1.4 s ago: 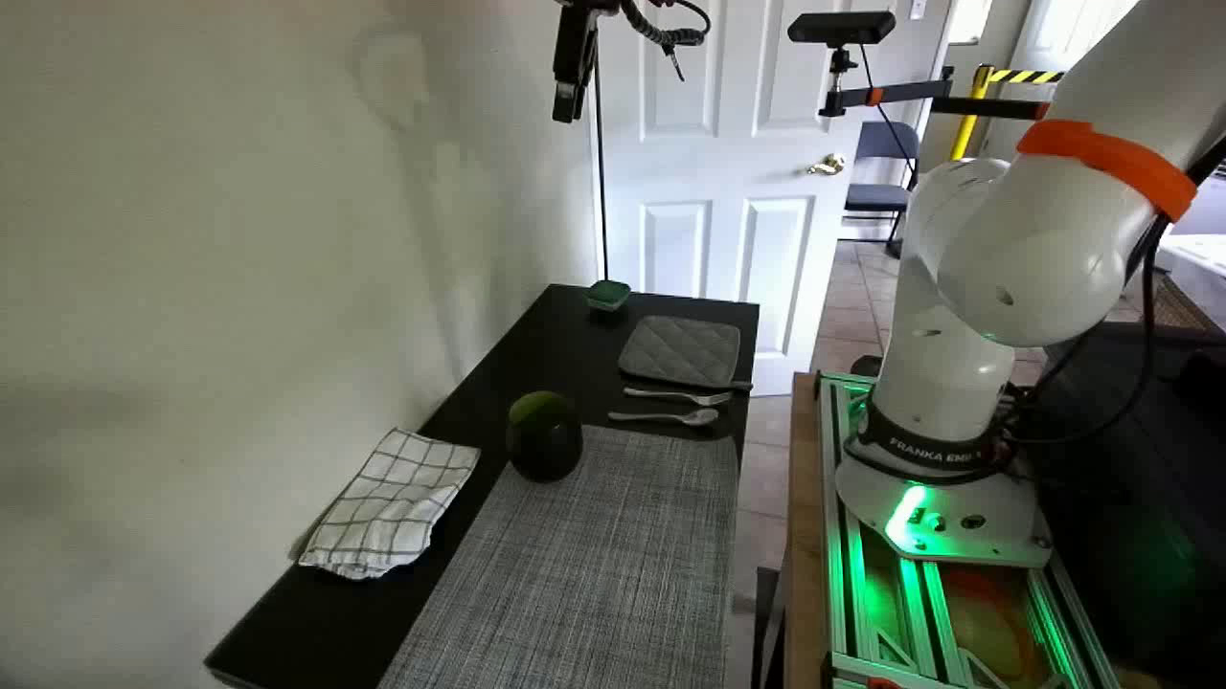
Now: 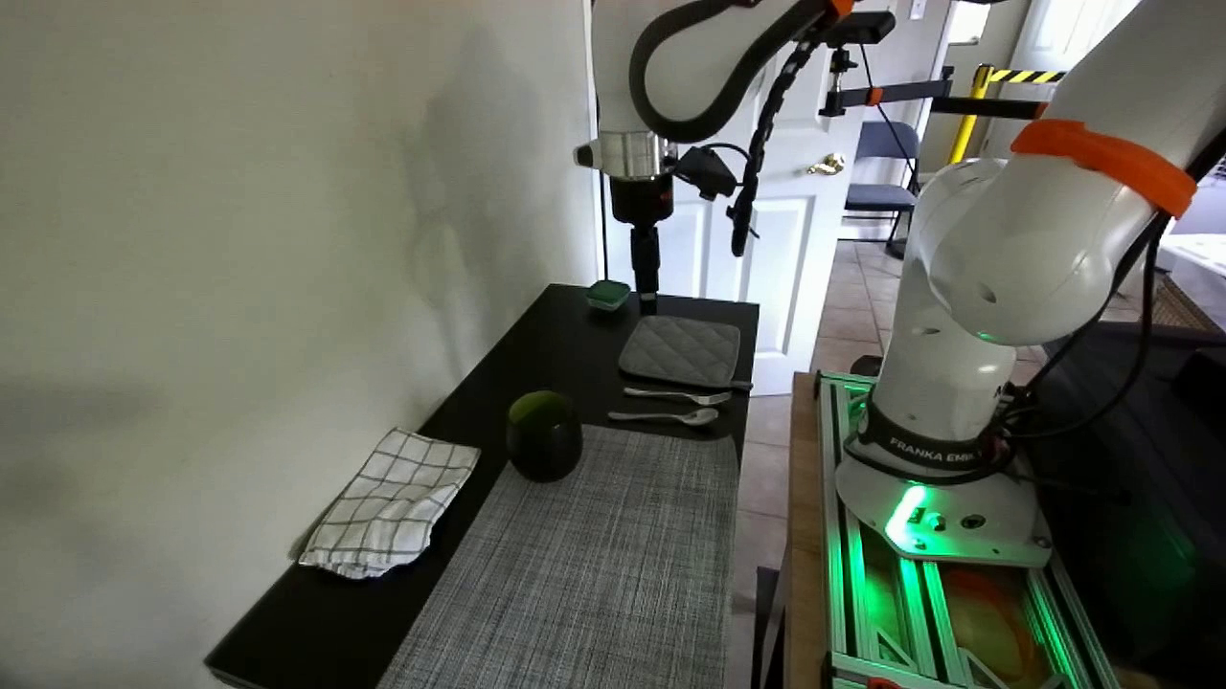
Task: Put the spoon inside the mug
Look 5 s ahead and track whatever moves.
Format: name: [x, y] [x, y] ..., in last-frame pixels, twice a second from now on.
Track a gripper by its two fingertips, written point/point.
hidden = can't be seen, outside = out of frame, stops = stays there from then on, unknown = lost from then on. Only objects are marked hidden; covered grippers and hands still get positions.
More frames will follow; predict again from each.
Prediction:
silver spoon: [669, 417] [669, 417] [669, 417] [669, 417] [669, 417] [666, 416] [656, 408] [645, 400] [621, 378] [574, 355] [542, 362]
gripper: [646, 284]/[649, 313] [621, 310]/[623, 343] [634, 336]/[636, 369] [640, 377]/[643, 411] [649, 399]/[651, 426] [651, 411]/[652, 429] [646, 418]/[646, 422] [636, 414]/[636, 418] [603, 375]/[603, 378] [558, 352]/[558, 355] [523, 357]/[524, 359]

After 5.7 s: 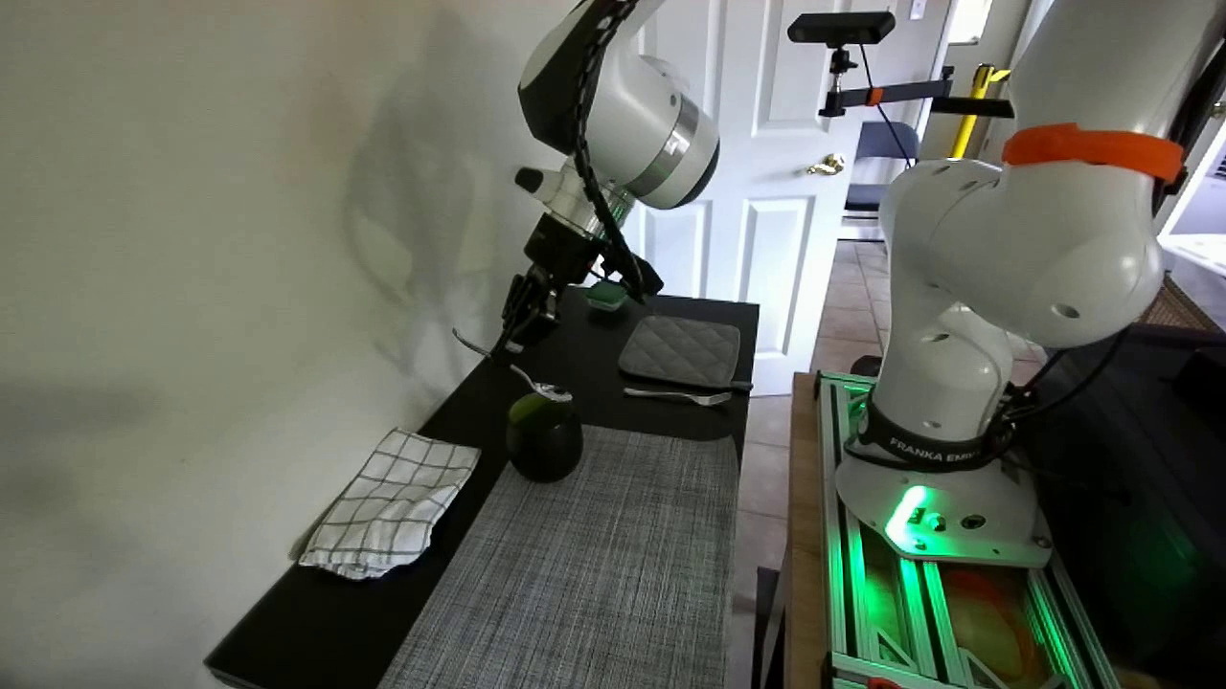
silver spoon: [515, 369] [502, 380] [494, 389] [492, 397] [491, 404] [499, 416] [512, 429] stops
gripper: [499, 364]/[500, 367] [487, 371]/[488, 374] [472, 392]/[474, 396] [467, 410]/[468, 414] [473, 404]/[474, 407] [485, 408]/[488, 416] [486, 393]/[497, 422] [502, 377]/[526, 413] [534, 367]/[560, 401] [542, 338]/[568, 370] [557, 319]/[583, 349]

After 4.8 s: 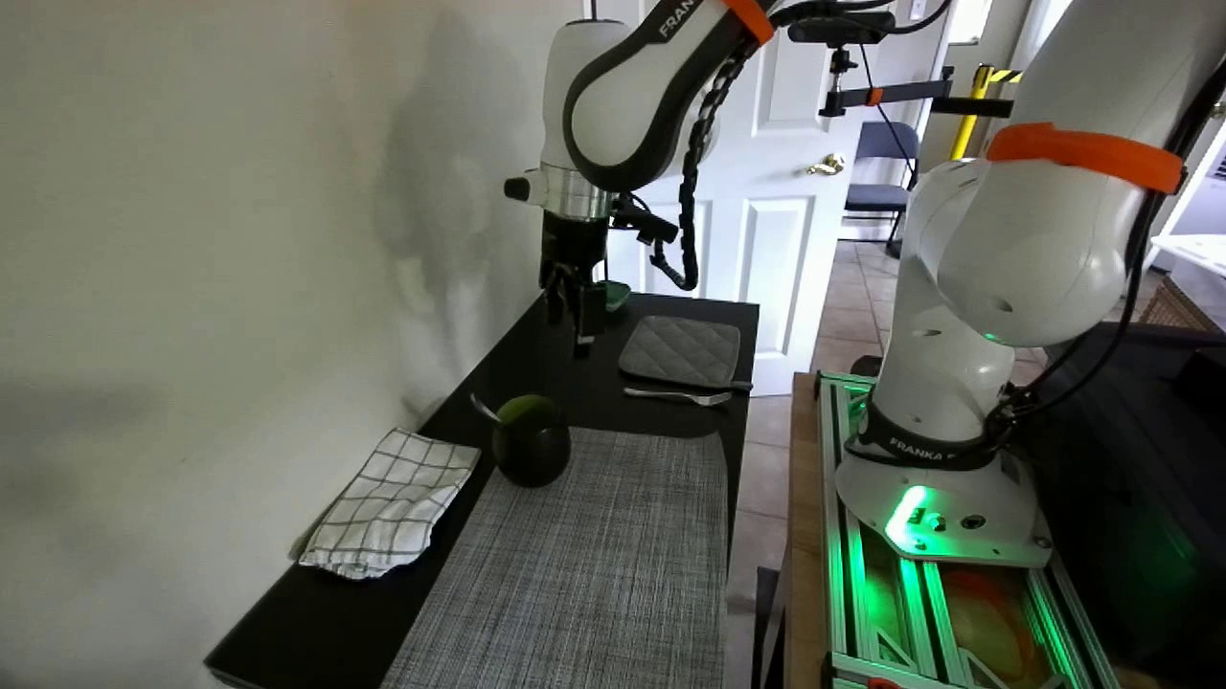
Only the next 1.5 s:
gripper: [553, 327]/[579, 358] [560, 306]/[583, 337] [568, 293]/[587, 324] [573, 291]/[590, 322]

